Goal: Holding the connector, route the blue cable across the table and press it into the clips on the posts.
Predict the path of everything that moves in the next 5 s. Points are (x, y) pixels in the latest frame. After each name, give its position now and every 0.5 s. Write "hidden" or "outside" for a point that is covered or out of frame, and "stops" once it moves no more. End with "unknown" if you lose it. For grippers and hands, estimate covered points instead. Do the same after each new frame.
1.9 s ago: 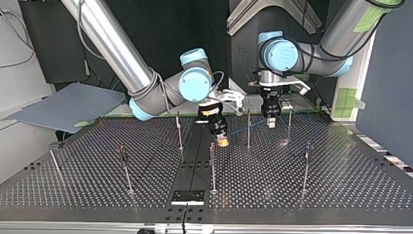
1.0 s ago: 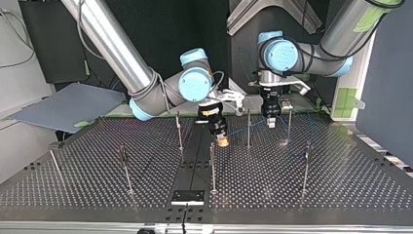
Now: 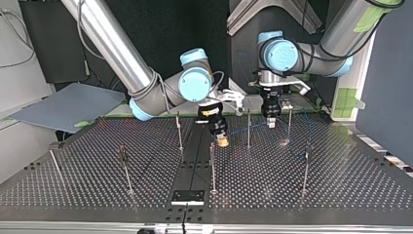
robot's left gripper: (272, 126) (272, 126) (272, 126) (272, 126) (272, 126) (272, 126) (272, 126) (272, 126) (273, 118) (273, 117) (273, 121)
robot's right gripper: (223, 138) (223, 138) (223, 138) (223, 138) (223, 138) (223, 138) (223, 137) (222, 124) (222, 123) (222, 123) (207, 133)

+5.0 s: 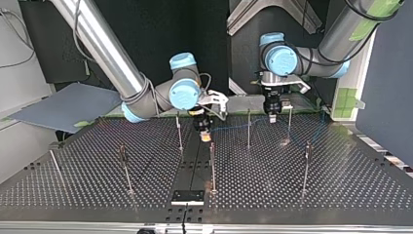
blue cable: (280, 122) (281, 123) (282, 123) (282, 123) (283, 120) (278, 117) (277, 117) (275, 120) (275, 122) (273, 123) (271, 117)
robot's left gripper: (273, 121) (275, 121) (273, 124) (274, 124) (274, 117) (267, 112) (265, 114) (266, 122) (268, 129) (270, 130) (269, 122)
robot's right gripper: (207, 133) (209, 139) (213, 136) (215, 132) (220, 123) (220, 118) (219, 113) (213, 116) (206, 123) (203, 126) (203, 126)

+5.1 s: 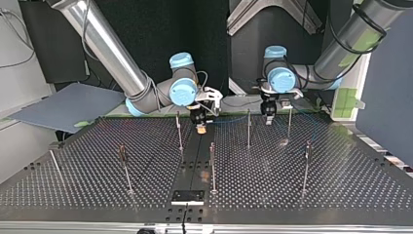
blue cable: (271, 115) (268, 116) (266, 117) (265, 117) (264, 117) (264, 117) (264, 117) (264, 118) stops
robot's left gripper: (268, 120) (257, 117) (259, 117) (257, 110) (248, 106) (238, 107) (235, 112) (232, 117) (231, 125) (233, 125) (233, 128)
robot's right gripper: (203, 126) (201, 126) (200, 127) (199, 127) (197, 127) (197, 127) (195, 128) (195, 129) (196, 130) stops

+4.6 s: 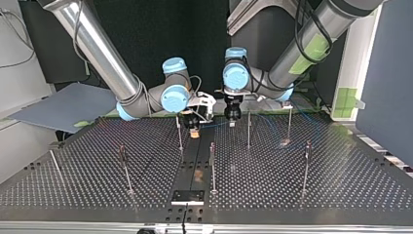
blue cable: (264, 119) (263, 122) (263, 125) (261, 127) (258, 129) (256, 131) (255, 132) (253, 134) (252, 137) (252, 136) (251, 133)
robot's left gripper: (232, 126) (235, 129) (237, 134) (238, 138) (236, 146) (231, 147) (232, 158) (235, 166) (242, 177) (244, 171) (237, 161)
robot's right gripper: (196, 130) (193, 135) (190, 143) (182, 145) (168, 150) (171, 148) (166, 150) (160, 152) (153, 155) stops

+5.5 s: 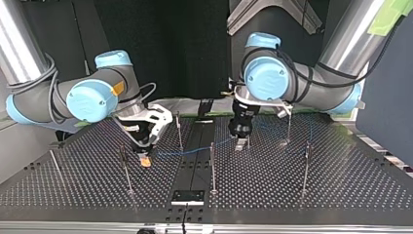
robot's left gripper: (237, 143) (231, 132) (218, 127) (199, 125) (199, 139) (191, 148) (188, 155) (188, 161) (188, 159) (195, 154) (197, 146)
robot's right gripper: (151, 156) (150, 156) (149, 156) (148, 156) (148, 156) (148, 156) (148, 156) (148, 156) (148, 156) (151, 154) (155, 139)

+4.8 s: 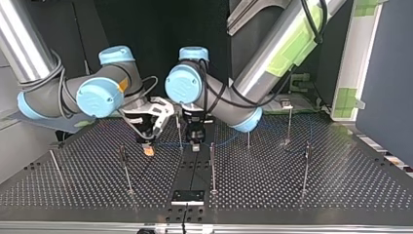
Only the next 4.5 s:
blue cable: (246, 126) (244, 123) (243, 119) (242, 117) (240, 116) (239, 117) (238, 118) (237, 120) (236, 122) (234, 122)
robot's left gripper: (196, 150) (196, 140) (192, 119) (197, 109) (192, 109) (189, 114) (190, 122) (199, 131) (200, 137) (198, 131)
robot's right gripper: (153, 146) (156, 131) (159, 121) (159, 111) (156, 111) (154, 114) (152, 115) (145, 122) (137, 127) (134, 128)

